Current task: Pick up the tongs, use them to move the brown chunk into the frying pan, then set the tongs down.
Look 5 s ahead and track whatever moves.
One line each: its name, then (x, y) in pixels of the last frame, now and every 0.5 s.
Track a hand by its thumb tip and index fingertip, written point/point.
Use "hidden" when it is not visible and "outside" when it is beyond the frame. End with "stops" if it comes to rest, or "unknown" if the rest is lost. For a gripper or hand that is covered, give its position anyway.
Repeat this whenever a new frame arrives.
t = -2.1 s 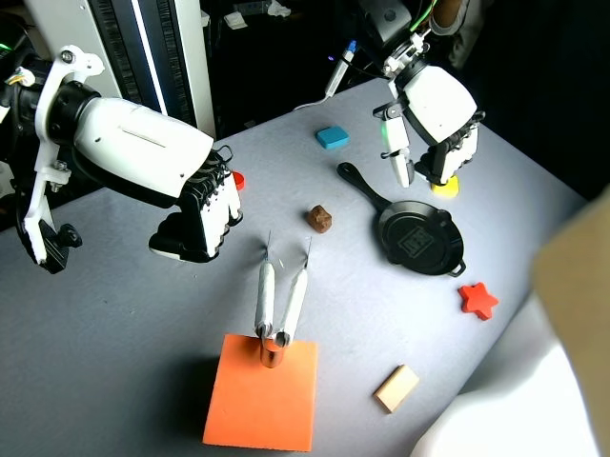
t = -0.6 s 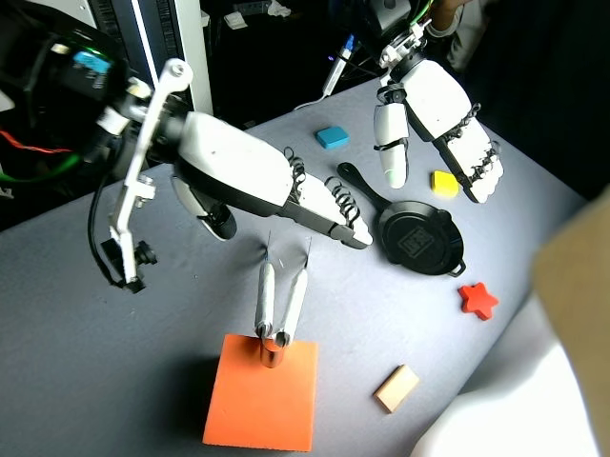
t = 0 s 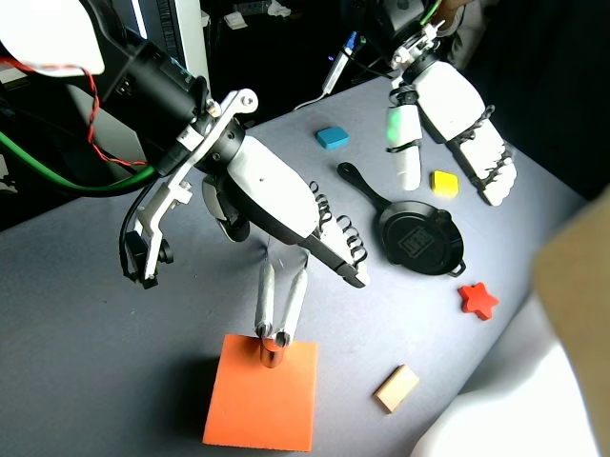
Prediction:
white-handled metal tongs: (281, 301) (281, 301) (281, 301) (281, 301) (281, 301) (281, 301) (281, 298) (283, 289) (279, 270) (275, 245) (271, 223)
orange box: (261, 392) (261, 392) (261, 392) (261, 392) (261, 392) (261, 392) (260, 392) (255, 392) (251, 387) stops
left robot hand: (239, 235)/(360, 283) (236, 270)/(356, 326) (241, 277)/(356, 329) (242, 294)/(356, 341) (244, 297)/(349, 349) (244, 302)/(343, 350) (249, 303)/(316, 348) (255, 297)/(302, 339) (250, 277)/(298, 323) (250, 253)/(296, 304) (250, 229)/(283, 283)

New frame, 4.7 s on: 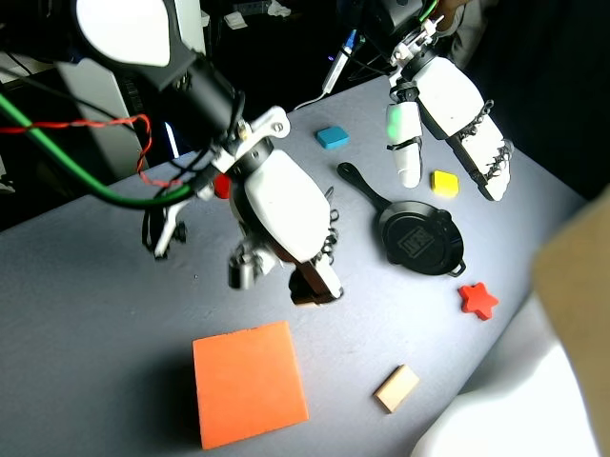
white-handled metal tongs: (274, 234) (269, 215) (275, 218) (281, 221) (281, 226) (284, 229) (283, 233) (281, 236) stops
left robot hand: (252, 242)/(296, 296) (250, 221)/(274, 274) (251, 227)/(275, 278) (254, 233)/(276, 282) (256, 239)/(277, 284) (260, 241)/(280, 286) (260, 246)/(278, 290) (259, 249)/(274, 292) (258, 248)/(269, 288) (258, 248)/(263, 284) (257, 246)/(260, 280)
right robot hand: (411, 185)/(491, 198) (411, 186)/(491, 198) (415, 186)/(494, 198) (425, 185)/(504, 197) (457, 178)/(537, 184) (464, 178)/(544, 182) stops

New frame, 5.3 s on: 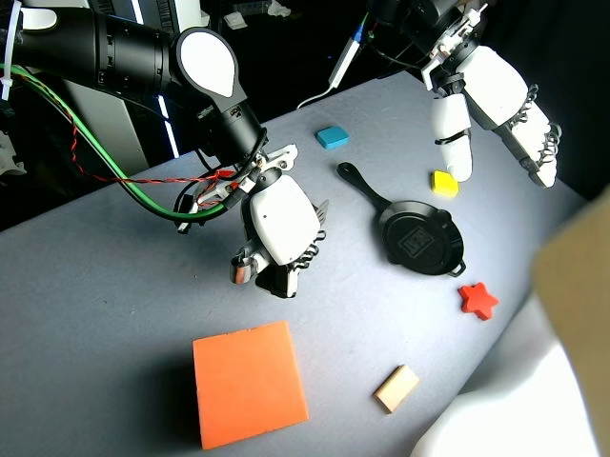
white-handled metal tongs: (277, 239) (277, 239) (281, 235) (286, 228) (295, 224) (334, 220) (374, 225) (377, 227) (376, 229) (374, 229) (378, 225)
brown chunk: (314, 213) (314, 213) (320, 216) (332, 221) (344, 224) (383, 224) (417, 223) (416, 224) (415, 230) (415, 241) (423, 237)
left robot hand: (256, 246)/(259, 280) (256, 246)/(255, 277) (256, 239)/(251, 268) (256, 229)/(247, 255) (261, 224)/(248, 248) (296, 216)/(284, 242) (341, 222)/(329, 253) (346, 226)/(337, 257) (344, 229)/(337, 264) (342, 227)/(337, 266) (342, 223)/(341, 266)
right robot hand: (461, 179)/(542, 185) (461, 179)/(542, 185) (458, 180)/(539, 188) (452, 181)/(534, 192) (450, 182)/(534, 193) (453, 182)/(537, 193) (470, 183)/(554, 190) (486, 182)/(571, 188) stops

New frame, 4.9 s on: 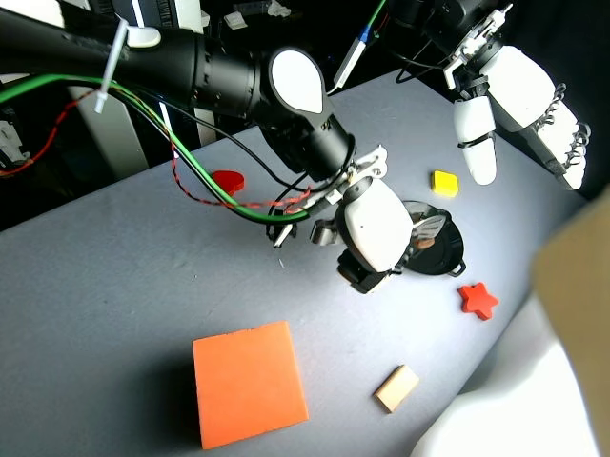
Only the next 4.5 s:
white-handled metal tongs: (378, 226) (377, 222) (369, 227) (346, 206) (299, 199) (276, 221) (278, 228) (290, 242) stops
brown chunk: (422, 238) (426, 234) (409, 245) stops
left robot hand: (343, 224)/(341, 265) (338, 221)/(342, 269) (331, 228)/(338, 277) (308, 210)/(321, 260) (268, 205)/(293, 255) (250, 225)/(274, 276) (253, 233)/(299, 285) (259, 244)/(340, 287) (217, 237)/(260, 270) (174, 231)/(181, 254)
right robot hand: (484, 182)/(570, 188) (481, 182)/(568, 188) (480, 181)/(566, 187) (480, 181)/(566, 187) (477, 181)/(562, 187) (466, 184)/(547, 193) (416, 201)/(495, 224) (372, 195)/(446, 224) (363, 194)/(423, 213) (353, 194)/(400, 203)

